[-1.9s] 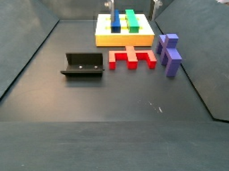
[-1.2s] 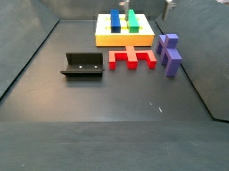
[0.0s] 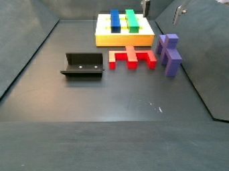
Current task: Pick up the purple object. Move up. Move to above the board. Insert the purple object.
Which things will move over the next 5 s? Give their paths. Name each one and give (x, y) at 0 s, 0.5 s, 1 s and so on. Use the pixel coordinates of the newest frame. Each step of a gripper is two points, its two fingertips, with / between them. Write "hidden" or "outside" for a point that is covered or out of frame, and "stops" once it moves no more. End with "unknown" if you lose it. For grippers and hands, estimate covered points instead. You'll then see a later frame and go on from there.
purple three-pronged block: (169, 54) (169, 54) (169, 54) (169, 54) (169, 54) (169, 54) (169, 54) (169, 54) (170, 54) (173, 46) (181, 27)
gripper: (145, 16)/(173, 22) (153, 26)/(174, 35) (157, 28)/(171, 39) (165, 31)/(173, 42) (166, 34)/(173, 45) (166, 37)/(174, 48) (166, 37)/(174, 48) (168, 39)/(171, 44) (168, 38)/(172, 43) (168, 39)/(172, 45) (170, 32)/(174, 37)

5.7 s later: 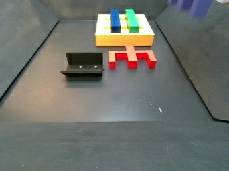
purple three-pronged block: (192, 0) hidden hidden hidden hidden hidden hidden (125, 0) stops

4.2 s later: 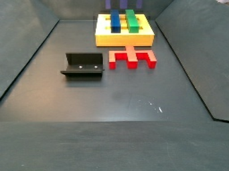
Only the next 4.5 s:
purple three-pronged block: (124, 0) (123, 0) (123, 0) (123, 1) (123, 3) (123, 5) (123, 7) (123, 9) (123, 10) (123, 11)
gripper: outside outside outside outside outside outside outside outside stops

